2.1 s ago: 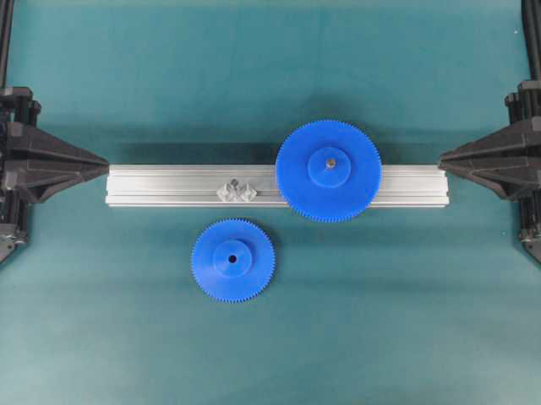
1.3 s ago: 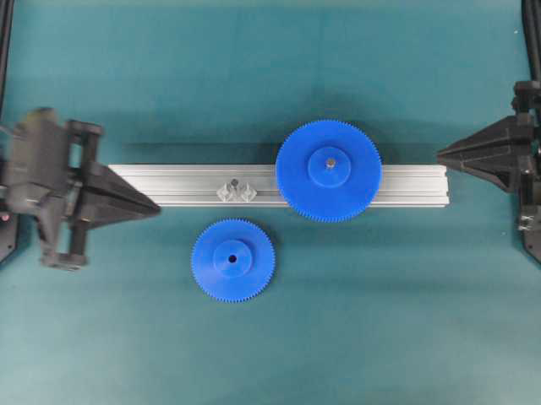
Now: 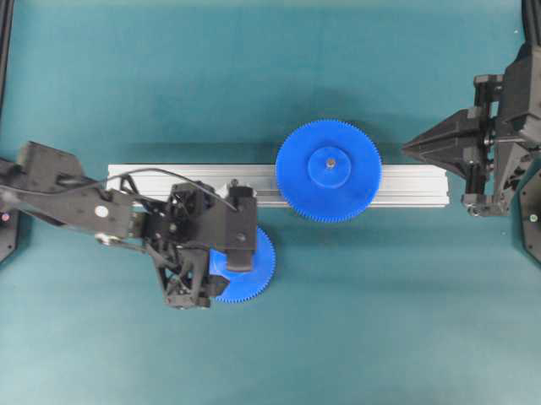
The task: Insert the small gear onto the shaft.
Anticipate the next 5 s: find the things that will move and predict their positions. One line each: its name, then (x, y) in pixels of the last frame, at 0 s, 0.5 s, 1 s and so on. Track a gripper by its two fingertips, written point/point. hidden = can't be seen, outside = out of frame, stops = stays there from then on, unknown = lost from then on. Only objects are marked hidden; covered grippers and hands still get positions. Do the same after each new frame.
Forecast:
small blue gear: (232, 260) (232, 260) (232, 260) (232, 260) (232, 260) (232, 260) (226, 260) (220, 257) (228, 243) (230, 203) (237, 184)
robot's left gripper: (240, 233)/(235, 289) (250, 238)/(246, 292) (248, 238)/(245, 292) (247, 238)/(244, 292) (246, 238)/(243, 291) (238, 237)/(235, 290) (235, 241)/(231, 283) (245, 240)/(237, 282) (247, 223)/(238, 269) (246, 172)/(238, 219) (258, 163)/(250, 208)
robot's right gripper: (409, 148)/(410, 141) (409, 149)/(410, 142) (408, 147)/(409, 141) (408, 152)/(409, 145) (414, 153)/(415, 146) (425, 152)/(425, 145) (426, 153)/(427, 146) (429, 153)/(430, 146) (430, 153)/(431, 147) (431, 154)/(431, 147) (440, 152)/(441, 145)

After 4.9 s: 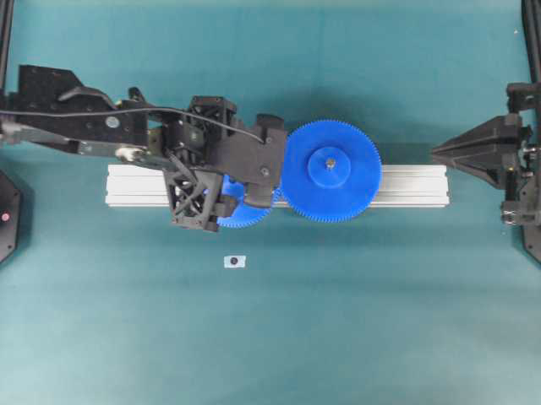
robot's left gripper: (257, 162)/(248, 207) (261, 162)/(252, 207) (257, 163)/(249, 207) (243, 160)/(235, 202) (239, 156)/(229, 199) (241, 152)/(230, 195) (246, 151)/(234, 195) (242, 150)/(229, 196) (248, 145)/(234, 198) (247, 142)/(233, 195) (247, 139)/(233, 193)

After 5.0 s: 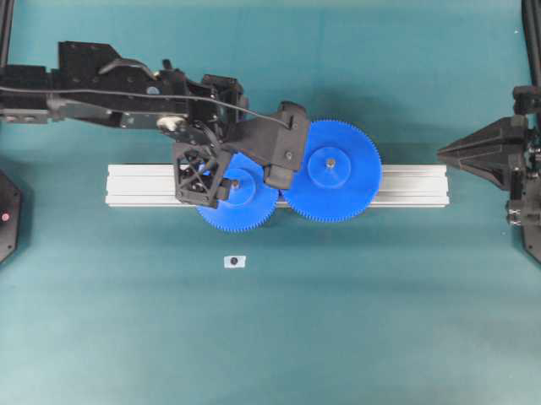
robot's left gripper: (247, 140)/(233, 193) (228, 133)/(217, 190) (208, 136)/(202, 196) (173, 144)/(169, 207) (164, 160)/(159, 224) (152, 161)/(148, 224) (147, 162)/(142, 225) stops
robot's right gripper: (445, 153)/(446, 147) (449, 151)/(449, 145) (454, 154)/(454, 148) (456, 157)/(456, 150) (457, 157)/(458, 151) stops

